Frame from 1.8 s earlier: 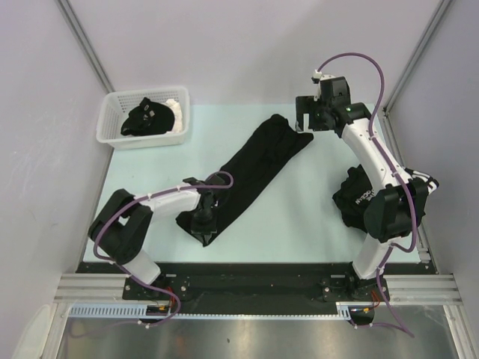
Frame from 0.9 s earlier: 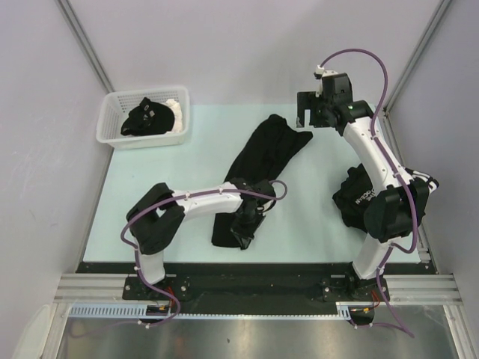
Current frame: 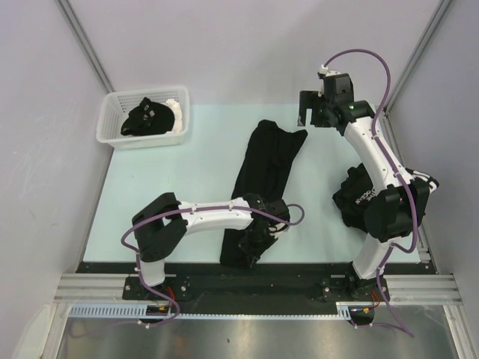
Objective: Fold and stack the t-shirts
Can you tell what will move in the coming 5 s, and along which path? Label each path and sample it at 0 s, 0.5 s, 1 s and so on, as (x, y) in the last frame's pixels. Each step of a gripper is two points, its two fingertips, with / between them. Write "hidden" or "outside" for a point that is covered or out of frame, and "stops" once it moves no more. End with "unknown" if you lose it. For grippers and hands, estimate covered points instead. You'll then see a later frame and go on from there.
robot's left gripper: (252, 266)/(252, 266) (249, 266)/(252, 269) (255, 260)/(260, 264) (248, 228)/(257, 233) (226, 199)/(240, 202) (222, 197)/(236, 199) (219, 196)/(234, 198) (218, 197)/(233, 199) (216, 200)/(230, 202) (216, 207)/(231, 208) (216, 215)/(230, 216)
robot's right gripper: (300, 121)/(326, 121) (302, 122)/(328, 123) (302, 127)/(327, 128) (301, 130)/(324, 133) (293, 135)/(311, 140) (295, 136)/(310, 139) (296, 137)/(306, 139) (294, 134)/(296, 134) (281, 126)/(282, 127) (271, 123)/(272, 123) (267, 117)/(268, 118)

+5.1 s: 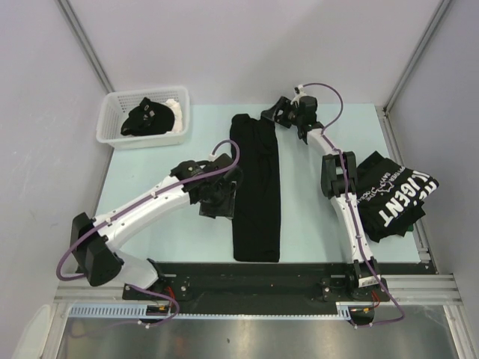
robot's left gripper: (216, 216)/(230, 217) (218, 231)/(231, 232) (222, 241)/(235, 241) (223, 248)/(235, 249) (227, 252)/(238, 253) (235, 252)/(244, 253) (241, 256)/(241, 256) (237, 254)/(237, 254) stops
robot's right gripper: (263, 115)/(272, 119) (278, 114)/(294, 119) (265, 128)/(290, 123) (284, 150)/(311, 148) (291, 146)/(318, 143) (297, 146)/(324, 144) (296, 146)/(324, 144) (292, 183)/(318, 182) (281, 209)/(306, 212) (270, 241)/(295, 244) (268, 246)/(292, 251)

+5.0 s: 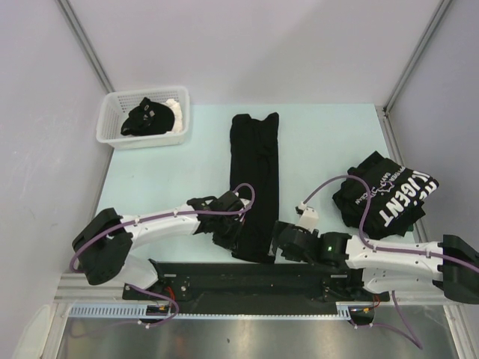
robot's left gripper: (236, 251)/(236, 251) (235, 252)/(235, 252) (234, 252)/(234, 252) (234, 252)/(234, 252) (234, 252)/(234, 252) (234, 252)/(234, 252) (235, 252)/(235, 252) (234, 252)/(234, 252) (234, 252)/(234, 252) (233, 251)/(233, 251) (237, 233)/(237, 233)
robot's right gripper: (268, 246)/(292, 251) (259, 249)/(282, 254) (261, 251)/(272, 254) (276, 253)/(276, 253) (270, 250)/(277, 252) (265, 250)/(274, 253) (270, 248)/(283, 252) (265, 249)/(278, 252) (267, 250)/(267, 250) (267, 249)/(267, 249) (275, 230)/(275, 230)

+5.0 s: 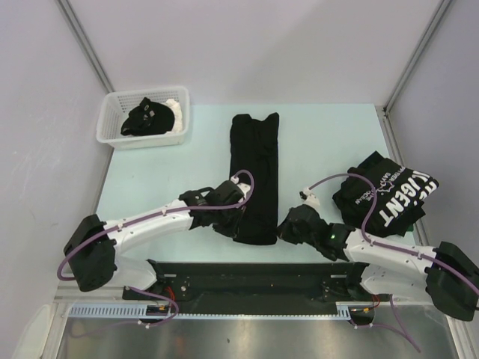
plain black t-shirt: (254, 179) (254, 171) (254, 167) (254, 163) (254, 161) stops
robot's left gripper: (236, 235)/(236, 235) (237, 216)/(237, 216) (236, 200)/(236, 200) (237, 179)/(237, 179) (238, 170)/(238, 170) (236, 161)/(236, 161) (232, 164)/(238, 165) (228, 167)/(233, 167) (222, 180)/(226, 180) stops
robot's right gripper: (275, 231)/(275, 231) (276, 212)/(276, 212) (274, 192)/(274, 192) (276, 175)/(276, 175) (275, 167)/(275, 167) (273, 155)/(273, 155) (271, 157)/(276, 158) (273, 148)/(278, 149) (267, 161)/(267, 161) (265, 171)/(265, 171) (261, 177)/(261, 177)

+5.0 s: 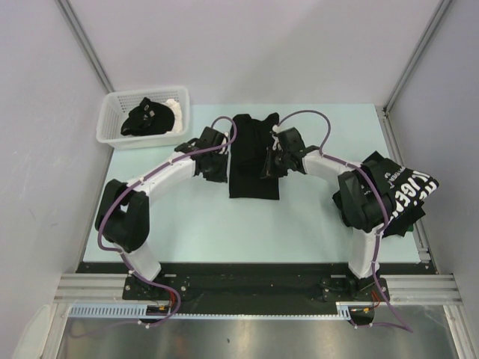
robot's left gripper: (223, 181)/(226, 181) (222, 184)/(225, 185) (222, 187)/(226, 187) (219, 195)/(223, 196) (220, 194)/(223, 194) (222, 193)/(226, 193) (222, 191)/(226, 191) (219, 196)/(223, 197) (218, 201)/(222, 201) (218, 201)/(224, 202) (229, 198)/(236, 199)
robot's right gripper: (261, 176)/(261, 176) (260, 171)/(260, 171) (260, 166)/(260, 166) (254, 141)/(254, 141) (264, 148)/(264, 148) (258, 160)/(258, 160) (255, 177)/(255, 177) (262, 166)/(262, 166) (254, 146)/(254, 146) (264, 155)/(267, 155) (282, 151)/(285, 151)

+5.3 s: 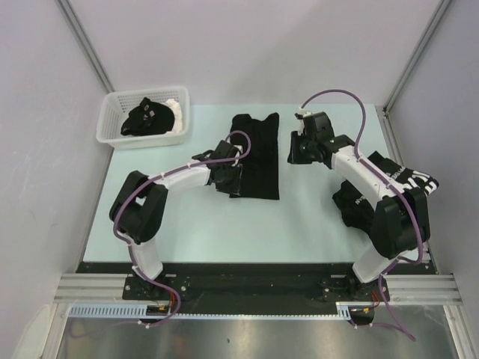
robot's left gripper: (233, 192)/(240, 193) (231, 193)/(238, 193) (226, 197)/(235, 198) (230, 196)/(234, 197) (233, 196)/(233, 196) (233, 196)/(233, 196) (231, 194)/(231, 194) (231, 193)/(231, 193) (231, 194)/(231, 194) (231, 191)/(231, 191) (233, 173)/(233, 173)
robot's right gripper: (289, 160)/(292, 160) (291, 163)/(294, 163) (292, 168)/(295, 168) (294, 176)/(297, 176) (287, 185)/(290, 185) (283, 195)/(289, 196) (277, 200)/(282, 201) (275, 200)/(281, 201) (270, 199)/(273, 199) (274, 198)/(274, 198) (277, 169)/(277, 169)

